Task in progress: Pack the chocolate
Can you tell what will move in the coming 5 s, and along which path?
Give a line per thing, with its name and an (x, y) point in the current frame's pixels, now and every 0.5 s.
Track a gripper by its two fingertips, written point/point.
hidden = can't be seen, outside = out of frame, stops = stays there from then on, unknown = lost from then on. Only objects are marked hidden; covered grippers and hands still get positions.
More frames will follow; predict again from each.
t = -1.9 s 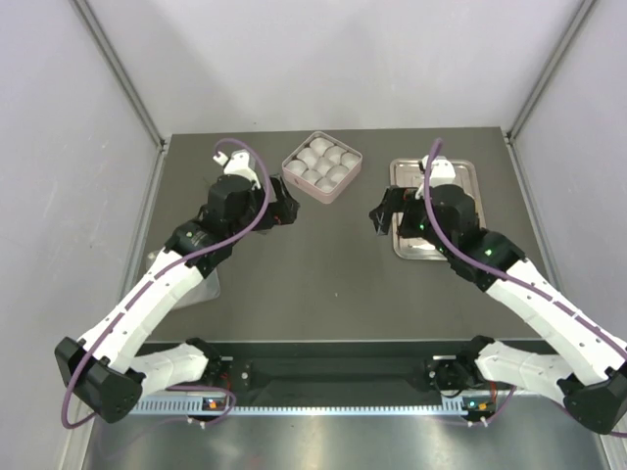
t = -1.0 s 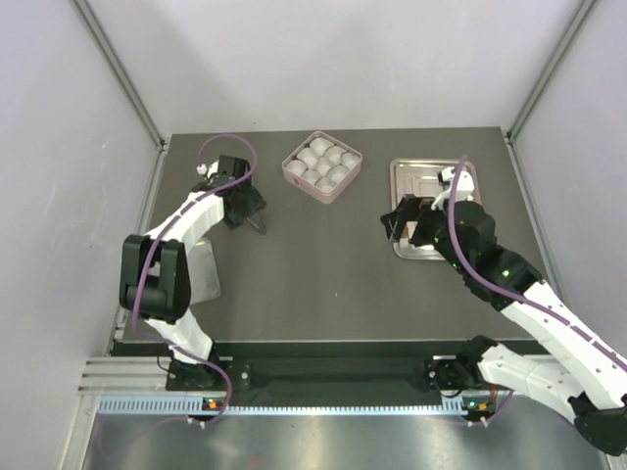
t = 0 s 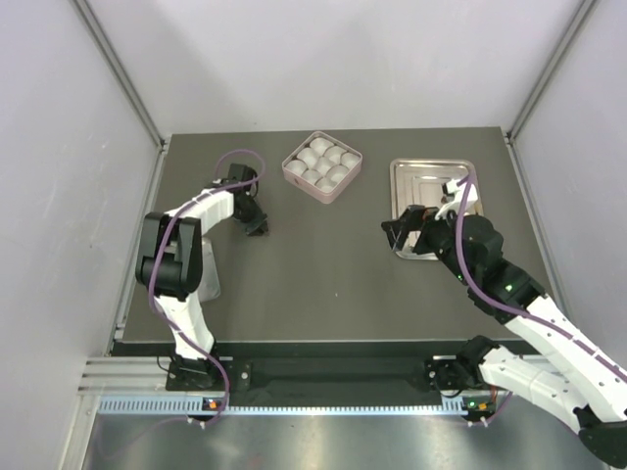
metal tongs: (248, 201) (277, 214) (309, 244) (318, 257) (317, 257) (317, 257) (317, 257) (317, 257) (317, 257) (319, 254) (329, 242)
robot's left gripper: (261, 234)/(265, 231) (287, 251)/(291, 249) (320, 286)/(326, 284) (319, 260)/(352, 253) (241, 235)/(271, 222) (228, 236)/(257, 223) (214, 223)/(247, 213) (206, 226)/(240, 215) stops
robot's right gripper: (384, 221)/(418, 218) (391, 224)/(424, 222) (398, 232)/(430, 234) (384, 243)/(417, 246) (344, 249)/(377, 247) (315, 251)/(346, 243) (308, 262)/(337, 252) (307, 261)/(336, 250) (304, 257)/(333, 248) (306, 256)/(333, 249) (321, 242)/(341, 235)

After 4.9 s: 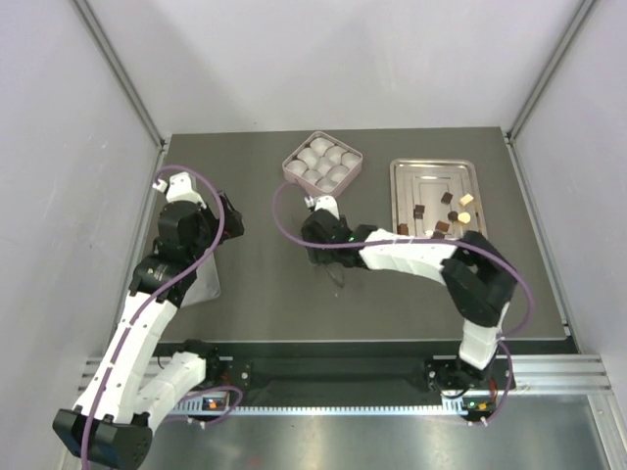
metal tongs: (322, 249) (348, 221) (397, 217) (436, 214) (431, 217) (426, 220) (425, 222) (409, 195) (383, 168) (356, 163) (331, 159)
dark square chocolate: (419, 211) hidden hidden (419, 211) hidden hidden hidden (386, 147) hidden hidden hidden
robot's left gripper: (203, 225)/(238, 214) (205, 225)/(239, 215) (220, 228)/(254, 221) (225, 229)/(258, 223) stops
robot's right gripper: (315, 254)/(335, 247) (338, 228)/(358, 221) (399, 214)/(419, 211) (430, 222)/(447, 222) (421, 222)/(436, 223) (421, 226)/(435, 227) (421, 227)/(431, 227) (416, 202)/(425, 202) (340, 155)/(348, 153) (331, 161)/(338, 160) (327, 161)/(336, 159)

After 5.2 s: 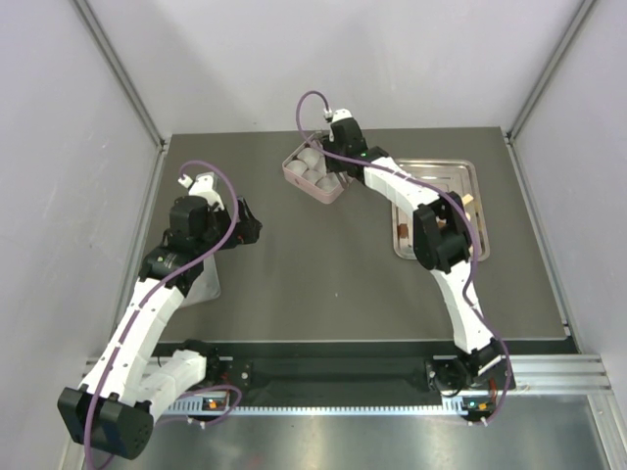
metal tongs: (331, 161) (332, 161) (372, 154) (407, 204) (414, 237) (416, 244) (414, 248) (406, 211) (375, 179) (351, 168) (347, 169)
brown rectangular chocolate: (403, 230) (403, 230) (403, 230) (403, 230) (403, 230) (403, 230) (402, 229) (394, 188) (361, 159) (339, 151) (335, 154)
robot's right gripper: (327, 164)/(336, 162) (328, 163)/(339, 159) (363, 153)/(376, 150) (405, 206)/(419, 204) (408, 238)/(421, 237) (412, 246)/(425, 245) (411, 250)/(421, 250) (407, 217)/(414, 217) (356, 178)/(364, 177) (346, 172)/(354, 171) (344, 174)/(353, 172)

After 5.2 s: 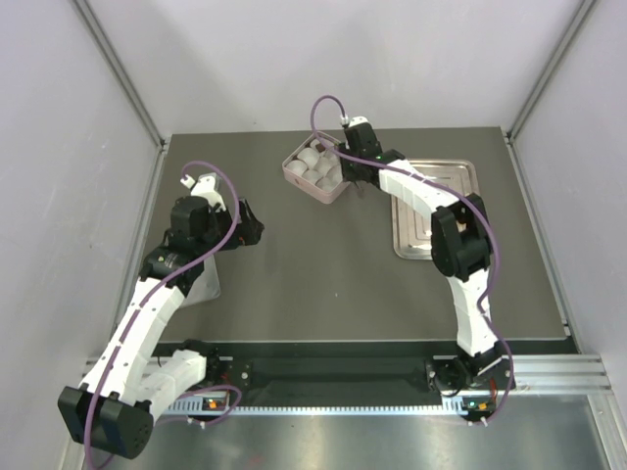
metal tongs: (346, 169) (351, 167) (381, 177) (425, 214) (439, 244) (443, 255) (442, 257) (438, 247) (407, 205) (373, 179) (361, 170)
dark square chocolate: hidden hidden (438, 237) (438, 237) hidden hidden hidden hidden (397, 182) hidden hidden
robot's right gripper: (345, 174)/(354, 172) (346, 172)/(356, 170) (373, 167)/(385, 165) (422, 220)/(435, 220) (435, 247)/(449, 249) (438, 257)/(453, 259) (438, 262)/(452, 264) (435, 249)/(445, 250) (411, 207)/(420, 208) (356, 176)/(365, 175) (356, 174)/(366, 173)

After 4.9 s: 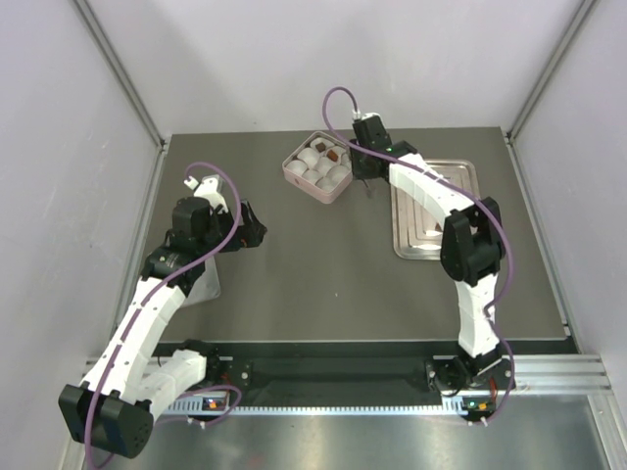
metal tongs: (361, 169) (361, 171) (379, 168) (414, 197) (439, 236) (443, 242) (442, 246) (440, 246) (434, 227) (375, 184) (332, 171)
brown rectangular chocolate: (442, 227) (442, 227) (442, 227) hidden hidden hidden hidden hidden hidden (365, 161) (318, 150)
robot's right gripper: (356, 174)/(366, 173) (356, 175)/(368, 173) (365, 163)/(378, 161) (414, 199)/(429, 199) (434, 238)/(449, 240) (437, 246)/(454, 250) (435, 245)/(452, 250) (434, 243)/(446, 247) (431, 227)/(441, 230) (361, 169)/(372, 169) (324, 171)/(333, 169)

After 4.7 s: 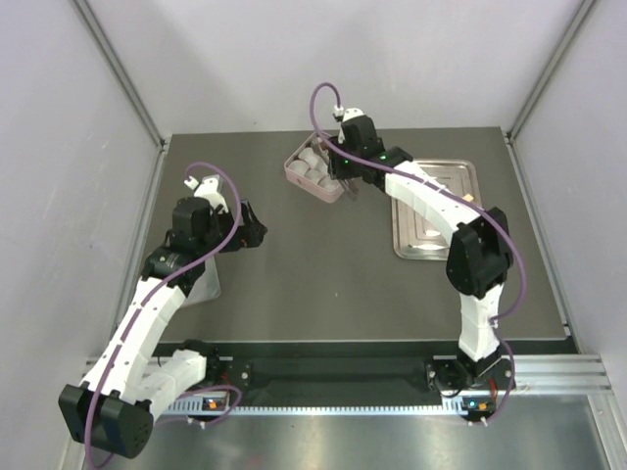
metal tongs: (336, 169) (329, 172) (328, 176) (344, 172) (387, 180) (450, 219) (462, 238) (467, 252) (469, 259) stops
brown rectangular chocolate: (322, 147) (315, 153) hidden hidden (312, 161) stops
robot's right gripper: (331, 170)/(340, 168) (321, 172)/(331, 169) (320, 179)/(331, 175) (324, 170)/(336, 165) (386, 175)/(400, 173) (444, 220)/(459, 222) (458, 237)/(473, 242) (459, 254)/(476, 260) (462, 261)/(479, 268) (461, 262)/(476, 269) (459, 263)/(471, 268)

